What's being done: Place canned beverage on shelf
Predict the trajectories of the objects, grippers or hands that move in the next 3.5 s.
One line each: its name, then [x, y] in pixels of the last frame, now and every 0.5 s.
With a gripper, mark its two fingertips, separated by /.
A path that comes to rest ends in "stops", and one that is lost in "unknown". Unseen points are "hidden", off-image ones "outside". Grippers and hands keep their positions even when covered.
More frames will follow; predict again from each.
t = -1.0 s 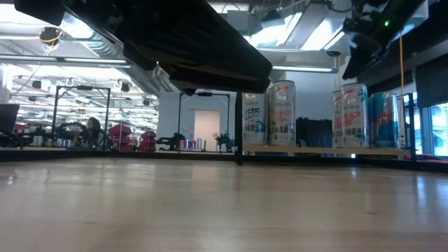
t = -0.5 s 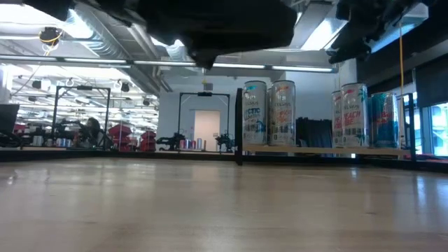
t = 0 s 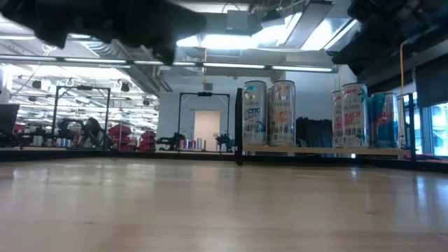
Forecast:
robot's left gripper: [213, 27]/[213, 27] [169, 56]/[169, 56] [136, 86]/[136, 86] [128, 83]/[128, 83] [124, 74]/[124, 74] stops
robot's right gripper: [336, 59]/[335, 60] [351, 71]/[349, 73] [363, 81]/[361, 83] [364, 74]/[362, 75] stops

